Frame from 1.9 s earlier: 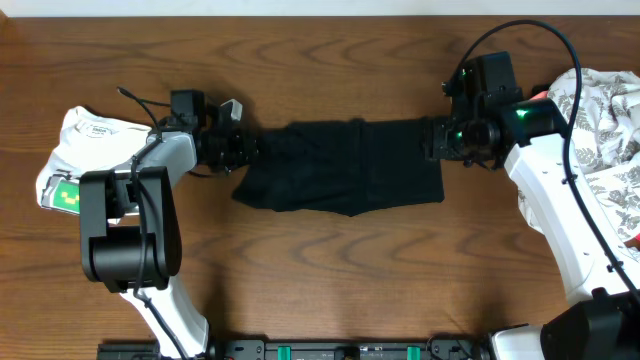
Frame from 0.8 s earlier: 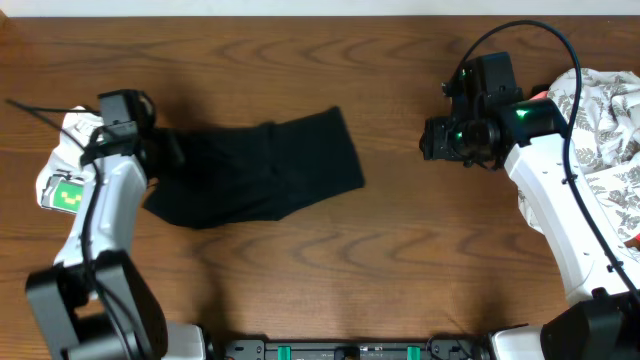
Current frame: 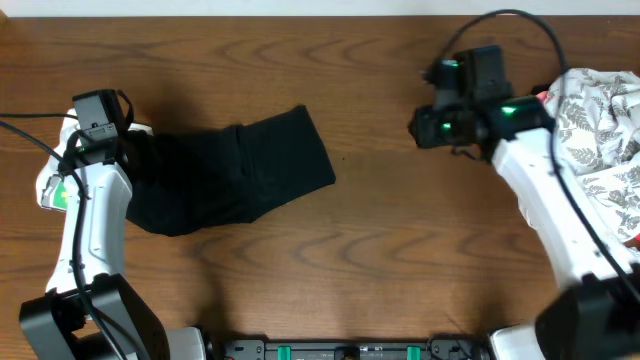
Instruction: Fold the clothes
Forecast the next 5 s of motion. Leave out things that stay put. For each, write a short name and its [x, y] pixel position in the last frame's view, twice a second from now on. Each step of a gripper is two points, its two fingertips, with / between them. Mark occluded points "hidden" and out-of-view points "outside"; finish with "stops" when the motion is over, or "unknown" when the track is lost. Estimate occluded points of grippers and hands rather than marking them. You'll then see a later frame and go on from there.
black garment: [226, 174] [226, 174] [223, 173] [216, 176] [228, 178] [253, 180] [255, 179] [254, 178] [254, 178] [254, 178] [267, 179]
robot's left gripper: [132, 144]/[133, 144] [132, 143]/[133, 142] [128, 131]/[129, 131] [128, 124]/[129, 124] [164, 120]/[165, 120] [243, 104]/[244, 104] [293, 133]/[315, 132] [248, 112]/[278, 111] [165, 123]/[193, 110] [185, 141]/[211, 130] [197, 165]/[222, 156]
robot's right gripper: [409, 126]/[421, 125] [325, 152]/[325, 152] [316, 184]/[317, 183] [298, 202]/[299, 201] [352, 164]/[355, 163] [376, 169]/[378, 169] [390, 173]/[392, 173] [369, 173]/[373, 172] [282, 186]/[301, 173] [283, 200]/[284, 200] [325, 193]/[331, 191]

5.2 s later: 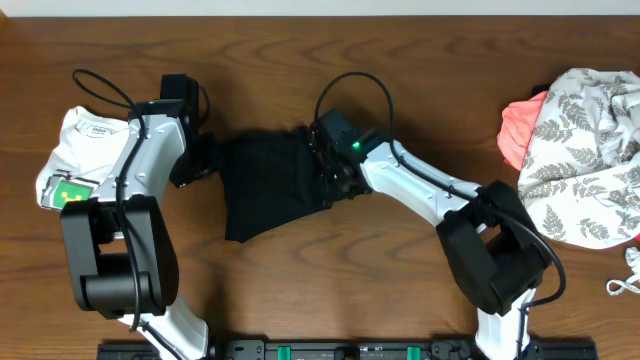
robot's left gripper: [198, 165]/[222, 155] [188, 143]/[214, 133] [220, 135]/[246, 127] [245, 147]/[269, 141] [241, 148]/[264, 141] [225, 126]/[250, 119] [209, 141]/[235, 134] [207, 141]/[234, 134] [208, 143]/[235, 136] [258, 165]/[283, 164] [268, 196]/[289, 193]
robot's right gripper: [320, 197]/[336, 193] [338, 172]/[352, 169] [295, 183]/[300, 180] [308, 196]/[314, 194] [317, 190]/[323, 189] [304, 143]/[309, 140] [275, 120]/[275, 120] [276, 154]/[278, 154] [276, 146]/[283, 146] [351, 114]/[363, 113] [379, 129]/[388, 128]

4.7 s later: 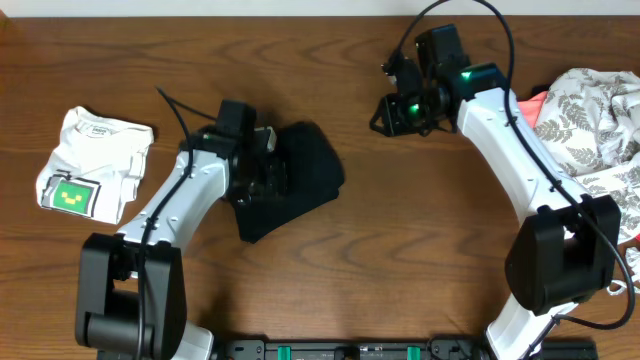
black garment: [280, 179] [277, 183] [277, 183] [277, 184] [276, 190] [257, 208] [259, 208] [260, 207] [262, 205] [280, 189] [284, 185]
robot's left gripper: [274, 178]/[297, 177] [264, 197]/[284, 192] [243, 155]/[269, 152] [208, 157]/[238, 148] [207, 161]/[237, 152] [211, 191]/[244, 180] [201, 211]/[237, 197] [194, 226]/[228, 204] [193, 227]/[228, 204] [194, 223]/[232, 197] [208, 218]/[246, 191]
robot's right gripper: [372, 125]/[382, 124] [379, 129]/[389, 128] [348, 123]/[351, 121] [299, 129]/[301, 127] [310, 169]/[311, 168] [293, 224]/[293, 224] [315, 173]/[318, 172] [272, 186]/[275, 184] [267, 194]/[267, 194] [297, 166]/[298, 166] [295, 148]/[298, 147]

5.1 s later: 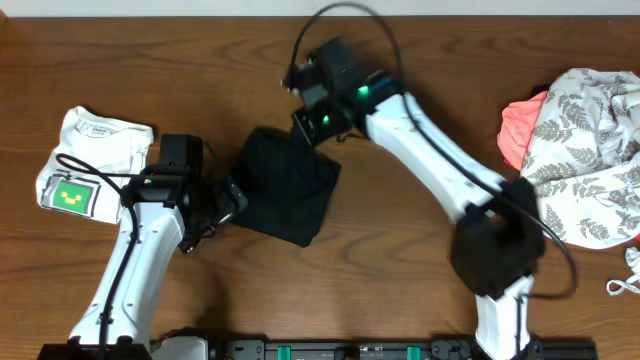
black garment: [284, 185] [284, 185] [286, 184] [290, 183] [289, 183] [289, 183] [287, 184] [277, 191] [271, 197] [273, 195] [276, 195]
robot's left gripper: [208, 218]/[247, 190] [212, 231]/[248, 204] [234, 215]/[264, 189] [247, 212]/[276, 186] [232, 203]/[259, 177] [228, 196]/[254, 171] [228, 192]/[254, 168] [221, 161]/[248, 142] [200, 172]/[223, 151] [200, 196]/[226, 171] [205, 194]/[231, 170]
robot's right gripper: [293, 134]/[297, 133] [297, 140]/[301, 138] [298, 140]/[301, 138] [298, 158]/[300, 157] [310, 178]/[314, 176] [293, 183]/[295, 182] [312, 177]/[313, 176] [300, 204]/[300, 204] [301, 201]/[301, 201] [304, 157]/[305, 157] [297, 169]/[298, 169]

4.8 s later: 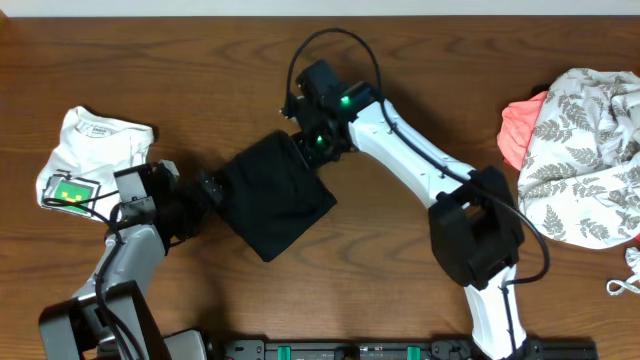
black garment: [273, 195] [280, 195] [284, 193] [259, 170] [184, 132] [123, 147] [99, 147] [83, 150] [76, 156] stops
robot's left gripper: [202, 197]/[228, 172] [225, 185]/[253, 165] [252, 183]/[253, 182] [235, 145]/[236, 144] [151, 110]/[153, 109] [77, 135]/[79, 133] [54, 134]/[55, 133] [29, 156]/[35, 143] [11, 198]/[24, 154] outside [12, 137]/[25, 104]
robot's right gripper: [299, 164]/[300, 164] [300, 172]/[300, 172] [300, 175]/[300, 175] [322, 131]/[322, 131] [355, 129]/[355, 129] [358, 131]/[358, 131] [359, 133]/[359, 133] [360, 134]/[360, 134] stops

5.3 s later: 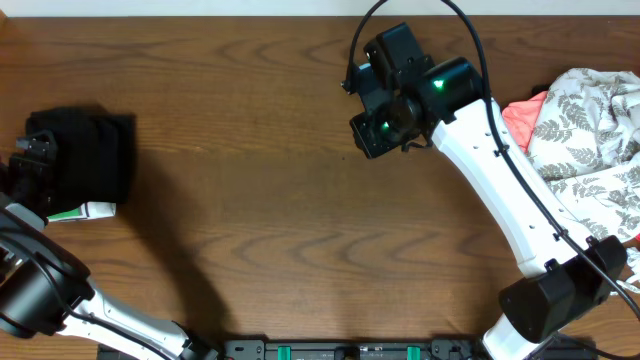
robot's left gripper: [36, 155]/[45, 123] [36, 154]/[46, 122] [36, 97]/[59, 71] [92, 121]/[118, 94] [96, 112]/[120, 88] [112, 86]/[138, 67] [139, 113]/[164, 92] [147, 106]/[169, 90] [152, 83]/[182, 68] [229, 105]/[276, 108] [213, 118]/[266, 125]
robot's right gripper: [359, 145]/[368, 140] [358, 148]/[372, 142] [356, 143]/[369, 137] [357, 146]/[371, 140] [356, 147]/[369, 141] [356, 148]/[369, 142] [354, 149]/[368, 143] [354, 149]/[367, 143] [360, 133]/[374, 128] [432, 89]/[482, 94] [455, 99]/[503, 104]

